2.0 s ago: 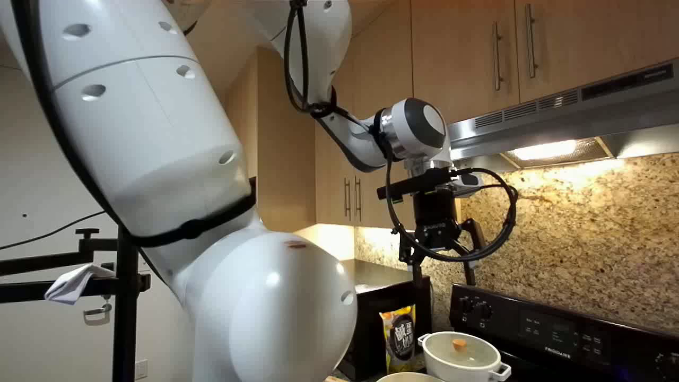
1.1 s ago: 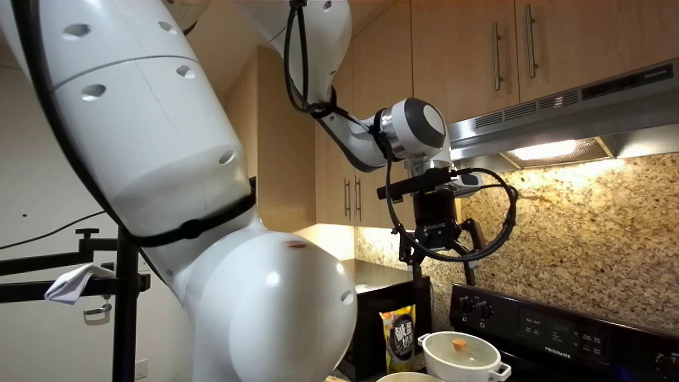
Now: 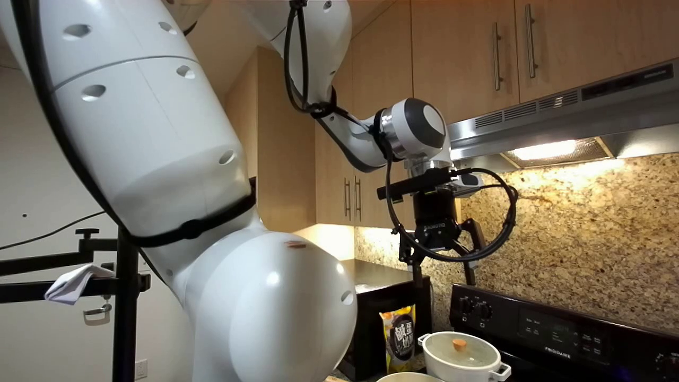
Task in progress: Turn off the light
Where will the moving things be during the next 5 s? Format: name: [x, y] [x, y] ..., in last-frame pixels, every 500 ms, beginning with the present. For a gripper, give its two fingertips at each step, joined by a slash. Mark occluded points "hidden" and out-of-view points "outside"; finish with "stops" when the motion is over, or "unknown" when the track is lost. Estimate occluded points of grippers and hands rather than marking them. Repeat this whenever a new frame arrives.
gripper: [470, 285]/[422, 287] [472, 283]/[424, 285] [468, 237]/[429, 243] [473, 188]/[443, 198] [495, 168]/[468, 179] [492, 162]/[465, 172] [517, 128]/[489, 142] [544, 95]/[512, 113] [553, 76]/[517, 94] [565, 72]/[527, 89] [567, 72]/[529, 89]

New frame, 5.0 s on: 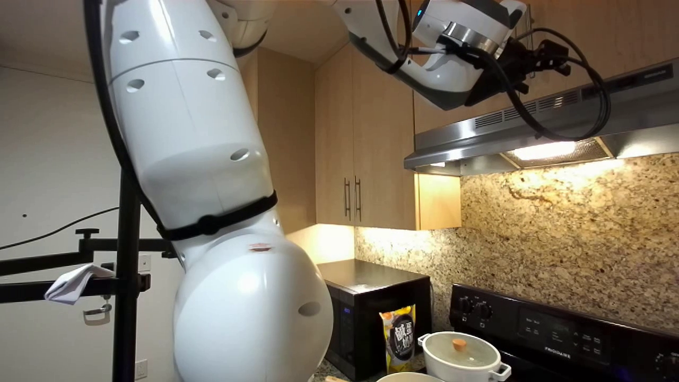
gripper: [567, 72]/[529, 89] [574, 69]/[535, 87] [552, 78]/[514, 91] [556, 89]/[518, 100] [572, 94]/[533, 104] [591, 84]/[547, 91] [608, 72]/[559, 79] [618, 80]/[567, 89] [608, 83]/[559, 91] stops

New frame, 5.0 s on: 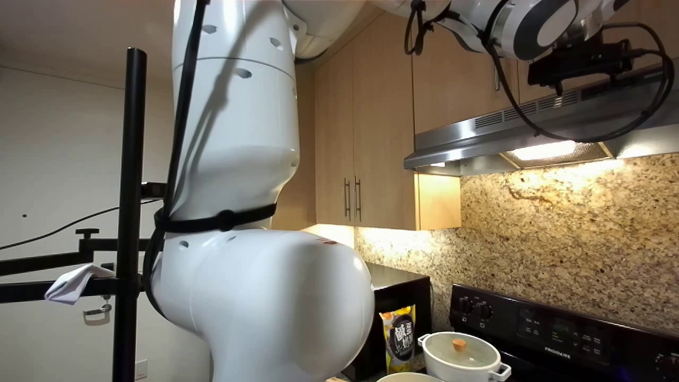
gripper: [612, 85]/[562, 92] [613, 87]/[564, 95] [614, 83]/[566, 90] [622, 87]/[573, 94] [634, 84]/[583, 92] [633, 83]/[582, 91] [632, 79]/[581, 87] [627, 82]/[576, 89] [621, 86]/[572, 93] stops

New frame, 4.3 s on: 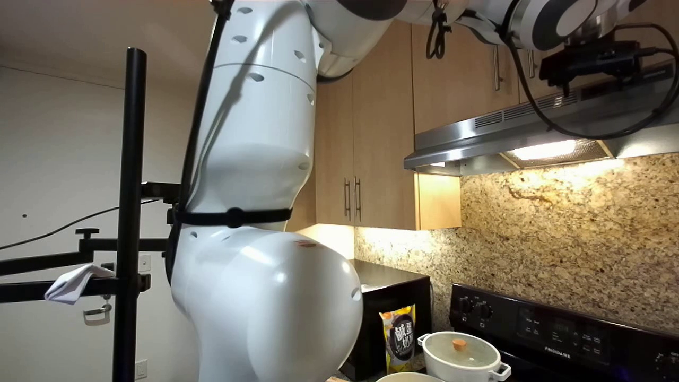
gripper: [619, 89]/[570, 95] [619, 89]/[570, 95] [620, 89]/[571, 94] [621, 86]/[572, 92] [624, 88]/[575, 94] [628, 88]/[578, 94] [628, 88]/[578, 94] [627, 87]/[577, 93] [626, 68]/[575, 76] [619, 70]/[570, 78] [620, 84]/[571, 90]

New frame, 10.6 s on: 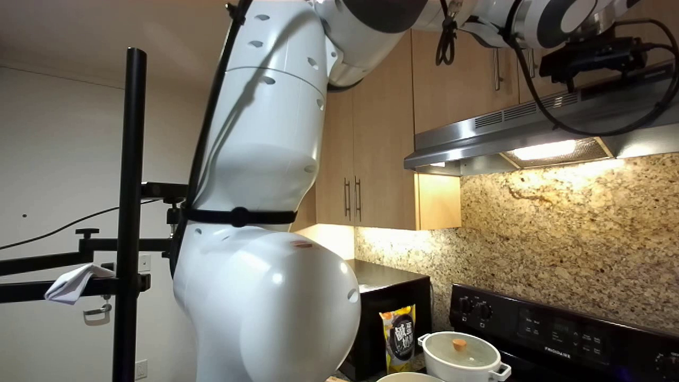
gripper: [623, 84]/[574, 91] [630, 85]/[580, 92] [640, 82]/[588, 90] [639, 82]/[588, 90] [636, 75]/[585, 84] [624, 87]/[574, 93] stops

